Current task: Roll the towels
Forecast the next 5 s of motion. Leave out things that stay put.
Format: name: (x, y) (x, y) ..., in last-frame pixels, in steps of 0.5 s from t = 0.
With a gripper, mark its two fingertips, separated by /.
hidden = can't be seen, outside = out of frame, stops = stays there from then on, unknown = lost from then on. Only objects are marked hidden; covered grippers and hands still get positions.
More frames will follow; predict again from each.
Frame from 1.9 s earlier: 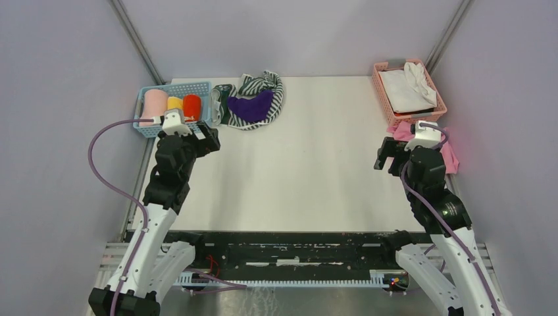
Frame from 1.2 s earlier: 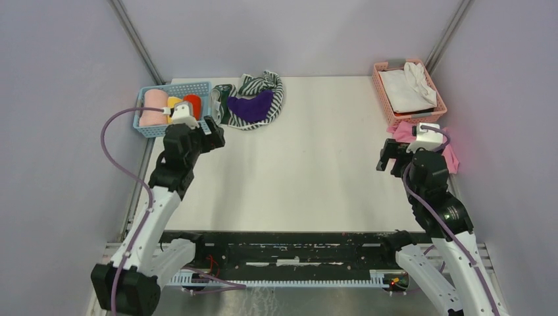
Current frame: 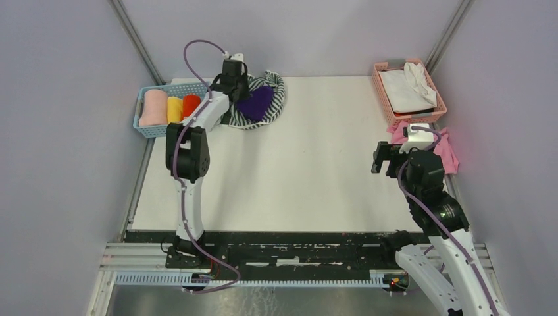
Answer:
purple towel: (255, 104) (287, 106) (308, 183) (309, 185) (309, 185) (309, 185) (309, 185) (308, 156) (296, 125) (221, 129) (238, 119)
robot's left gripper: (248, 92)/(248, 92) (266, 70)/(282, 75) (270, 143)/(284, 146) (315, 170)/(327, 176) (319, 171)/(328, 175) (318, 174)/(328, 179) (320, 173)/(320, 173) (315, 154)/(315, 154) (247, 76)/(247, 76) (209, 59)/(209, 59) (256, 43)/(256, 43)
robot's right gripper: (375, 151)/(404, 151) (374, 152)/(403, 151) (346, 163)/(370, 161) (337, 170)/(357, 171) (337, 175)/(357, 175) (336, 175)/(356, 175) (330, 175)/(347, 175) (319, 170)/(320, 170) (367, 105)/(367, 105) (380, 83)/(383, 83) (327, 122)/(337, 121)

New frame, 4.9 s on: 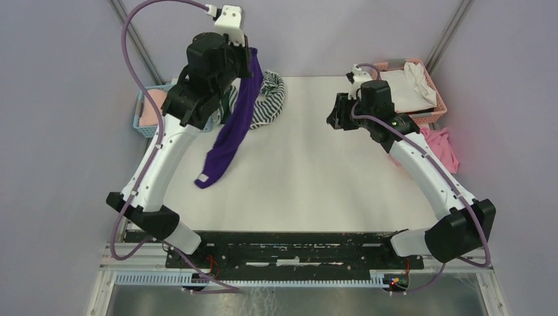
purple towel: (234, 122) (273, 97) (272, 138) (274, 153) (271, 154) (280, 157) (284, 157) (280, 144) (280, 129) (278, 151) (278, 151)
robot's left gripper: (251, 52)/(251, 52) (241, 44)/(241, 44) (227, 124)/(227, 124) (210, 131)/(210, 131) (208, 131)/(208, 131) (202, 133)/(202, 133) (206, 142)/(206, 142) (210, 147)/(210, 147) (188, 142)/(204, 136) (204, 154)/(224, 148) (235, 145)/(251, 142)
robot's right gripper: (329, 118)/(337, 117) (318, 135)/(330, 132) (320, 166)/(334, 163) (330, 152)/(344, 153) (326, 143)/(331, 144) (345, 145)/(345, 145) (351, 118)/(351, 118) (331, 111)/(331, 111) (356, 98)/(356, 98) (349, 173)/(349, 173) (348, 172)/(348, 172)

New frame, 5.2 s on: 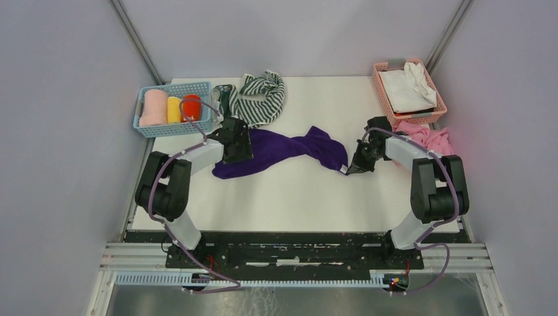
purple towel: (278, 151) (269, 171) (269, 171) (269, 171) (269, 171) (270, 158) (279, 116) (288, 142) (284, 172) stops
robot's left gripper: (235, 160)/(250, 156) (224, 189)/(240, 183) (222, 149)/(237, 147) (226, 140)/(237, 143) (229, 147)/(236, 150) (229, 132)/(229, 132) (200, 77)/(200, 77) (210, 143)/(210, 143) (199, 175)/(211, 167) (218, 164)/(231, 156) (222, 152)/(236, 146)
robot's right gripper: (348, 171)/(348, 171) (349, 172)/(349, 172) (347, 174)/(347, 174) (347, 174)/(347, 174) (346, 173)/(346, 173) (351, 163)/(351, 163) (371, 96)/(371, 96) (372, 141)/(372, 141) (366, 177)/(378, 182) (334, 160)/(346, 161) (320, 143)/(329, 141)

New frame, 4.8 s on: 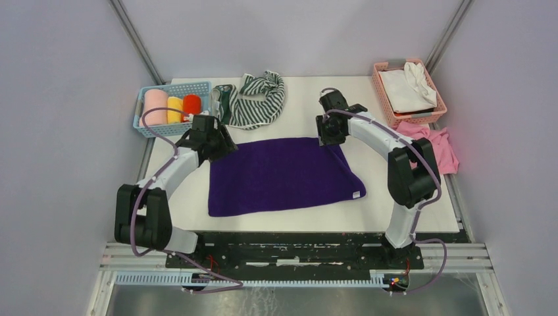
robot's left gripper: (223, 155)/(236, 148) (220, 156)/(234, 151) (219, 157)/(233, 153) (208, 137)/(223, 134) (207, 143)/(218, 144) (204, 143)/(214, 144) (204, 140)/(213, 141) (208, 146)/(216, 147) stops
robot's right gripper: (322, 145)/(331, 144) (326, 144)/(330, 143) (361, 135)/(364, 135) (353, 127)/(360, 126) (351, 131)/(357, 130) (346, 132)/(353, 131) stops

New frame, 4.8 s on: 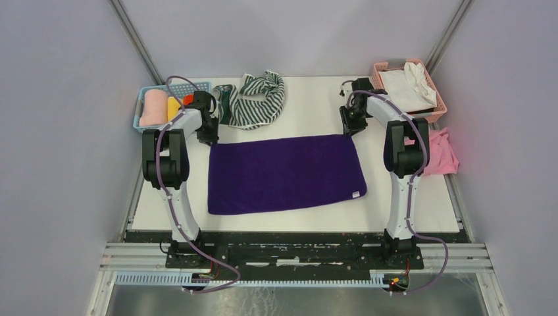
purple towel: (285, 174) (285, 175) (288, 161) (290, 148) (290, 155) (292, 161) (292, 165) stops
robot's left gripper: (211, 145)/(216, 145) (213, 145)/(215, 145) (215, 144)/(215, 144) (214, 120)/(214, 120) (213, 136)/(213, 136) (215, 166)/(215, 166) (214, 170)/(214, 170) (213, 169)/(213, 169) (215, 183)/(217, 182) (208, 178)/(216, 171) (238, 157)/(247, 152)
robot's right gripper: (345, 135)/(351, 134) (349, 136)/(350, 136) (353, 135)/(353, 135) (357, 107)/(357, 107) (362, 123)/(362, 123) (369, 152)/(369, 152) (368, 159)/(368, 159) (370, 154)/(370, 154) (366, 167)/(369, 168) (365, 158)/(375, 160) (311, 150)/(319, 150)

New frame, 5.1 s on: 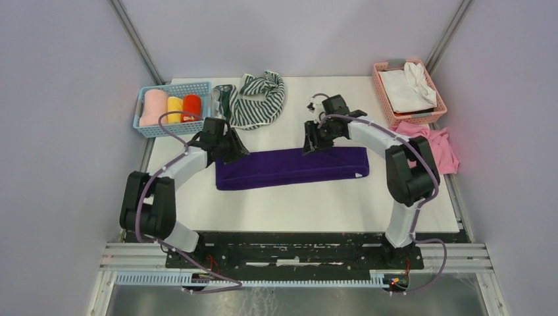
robot's left gripper: (239, 157)/(248, 152) (239, 163)/(248, 158) (239, 163)/(248, 158) (235, 165)/(245, 161) (232, 169)/(241, 164) (231, 173)/(241, 168) (232, 172)/(241, 167) (231, 172)/(240, 167) (231, 171)/(240, 166) (228, 161)/(238, 155) (222, 160)/(229, 156)
robot's right gripper: (304, 152)/(312, 151) (290, 171)/(297, 168) (292, 186)/(297, 182) (304, 192)/(310, 188) (346, 166)/(355, 168) (365, 154)/(371, 157) (360, 160)/(364, 162) (364, 160)/(364, 160) (365, 150)/(366, 151) (356, 143)/(362, 146) (362, 153)/(367, 156)

